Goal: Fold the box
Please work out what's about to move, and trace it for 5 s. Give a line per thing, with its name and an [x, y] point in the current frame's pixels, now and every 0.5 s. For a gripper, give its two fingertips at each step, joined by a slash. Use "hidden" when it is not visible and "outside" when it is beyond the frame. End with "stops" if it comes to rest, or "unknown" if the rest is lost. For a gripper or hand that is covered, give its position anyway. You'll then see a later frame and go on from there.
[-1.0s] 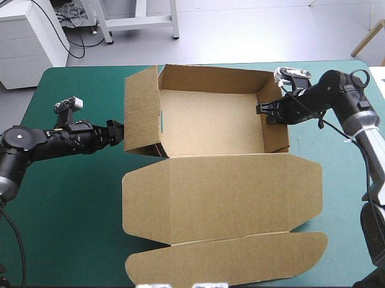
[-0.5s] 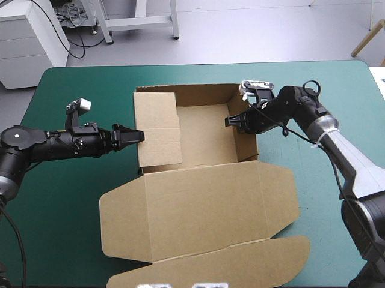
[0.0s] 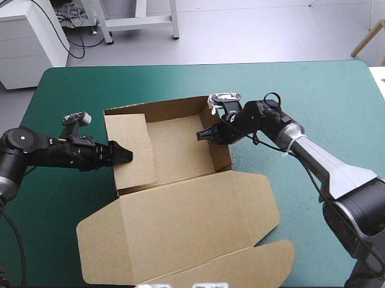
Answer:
brown cardboard box: [180, 198] [176, 202] [171, 206] [182, 202] [196, 200] stops
left gripper: [132, 156]/[123, 160] [118, 168]/[107, 169] [110, 175]/[100, 175] [126, 159]/[117, 159] [143, 154]/[134, 153] [151, 152]/[140, 151] [161, 151]/[144, 148] [160, 113]/[150, 113] [130, 85]/[110, 93] [100, 192]/[87, 173] [98, 251]/[88, 223]
right gripper: [215, 141]/[224, 140] [211, 146]/[220, 145] [208, 151]/[217, 150] [226, 148]/[235, 146] [242, 147]/[251, 146] [244, 148]/[256, 146] [244, 143]/[257, 142] [248, 112]/[264, 111] [250, 105]/[266, 104] [244, 137]/[260, 136] [242, 149]/[254, 147]

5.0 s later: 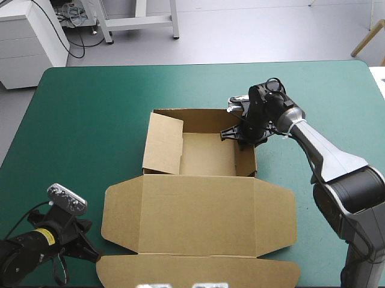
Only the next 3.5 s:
brown cardboard box: [199, 200] [243, 190] [303, 177] [330, 175] [333, 175] stops
left gripper: [97, 257]/[88, 228] [97, 266]/[88, 236] [97, 271]/[88, 241] [97, 272]/[88, 242] [96, 275]/[86, 245] [97, 272]/[86, 245] [98, 269]/[87, 243] [99, 268]/[87, 242]
right gripper: [242, 149]/[254, 148] [291, 136]/[301, 135] [370, 135]/[378, 135] outside outside [364, 152]/[384, 161] [347, 197]/[383, 202] [333, 236]/[377, 238]

